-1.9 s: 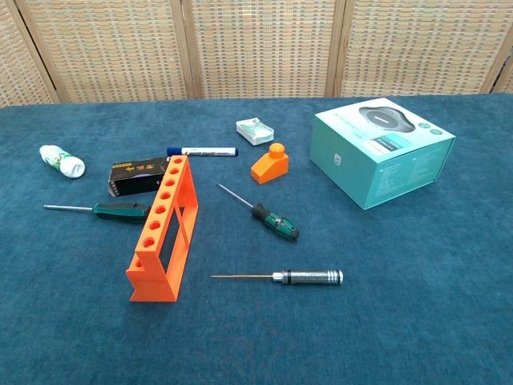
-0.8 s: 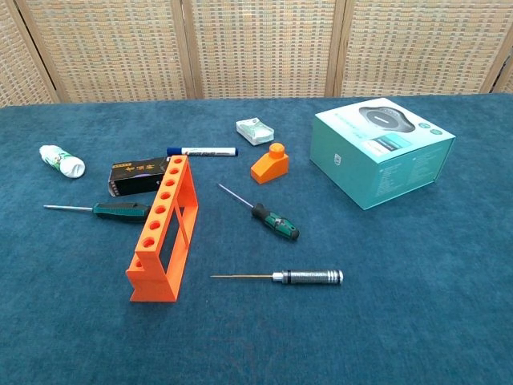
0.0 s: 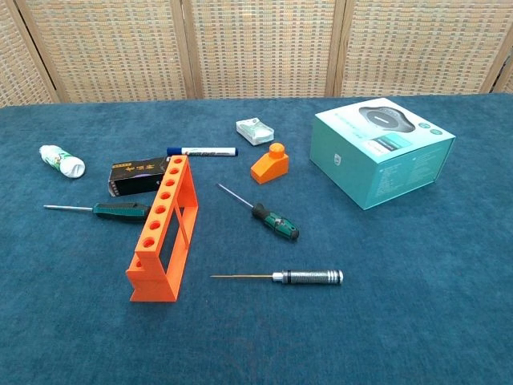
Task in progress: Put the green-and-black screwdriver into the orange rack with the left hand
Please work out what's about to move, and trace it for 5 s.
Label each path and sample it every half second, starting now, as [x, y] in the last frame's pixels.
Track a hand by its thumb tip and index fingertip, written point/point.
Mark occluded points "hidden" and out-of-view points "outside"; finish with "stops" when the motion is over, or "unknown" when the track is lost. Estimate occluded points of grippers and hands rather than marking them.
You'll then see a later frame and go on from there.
green-and-black ribbed screwdriver: [103, 211] [103, 211] [103, 211] [103, 211] [103, 211] [103, 211] [104, 213] [119, 184] [86, 112] [76, 71] [106, 68]
left robot hand: outside [42, 187]/[65, 145] [87, 209]/[103, 178] [101, 214]/[115, 187] [119, 221]/[131, 194] [124, 224]/[134, 199] [126, 228]/[131, 206] [131, 194]/[134, 168] [92, 115]/[74, 74] [77, 66]/[49, 19] [106, 54]/[81, 12]

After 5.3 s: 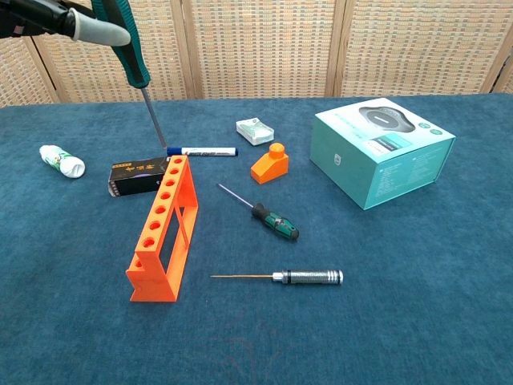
green-and-black ribbed screwdriver: [130, 58] [141, 79] [137, 83] [137, 88] [135, 97] [140, 124] [142, 142] [146, 156] [151, 163] stops
left robot hand: [128, 38]/[104, 0] [145, 66]/[123, 21] [140, 69]/[119, 24] [140, 74]/[118, 30] [136, 82]/[115, 41] [139, 110]/[121, 73] [138, 131]/[121, 97] [140, 147]/[125, 115] [144, 155]/[131, 125] [147, 154]/[142, 130] [154, 149]/[157, 131]

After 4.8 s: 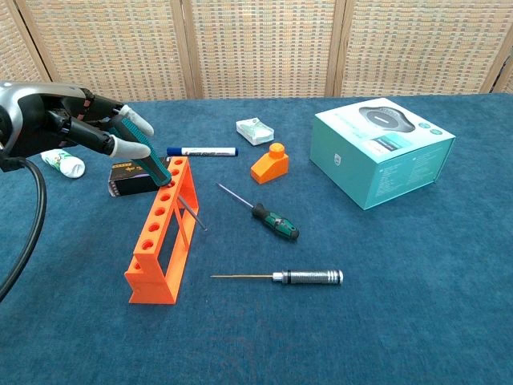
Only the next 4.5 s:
green-and-black ribbed screwdriver: [151, 164] [151, 164] [151, 164] [151, 164] [153, 164] [159, 164] [155, 164] [162, 164] stops
left robot hand: [149, 152]/[152, 133] [162, 146]/[165, 128] [147, 123]/[148, 82] [125, 107]/[130, 67] [143, 124]/[150, 79] [139, 132]/[148, 83] [154, 124]/[161, 75] [170, 122]/[175, 73] [164, 101]/[170, 52] [78, 91]/[94, 19]

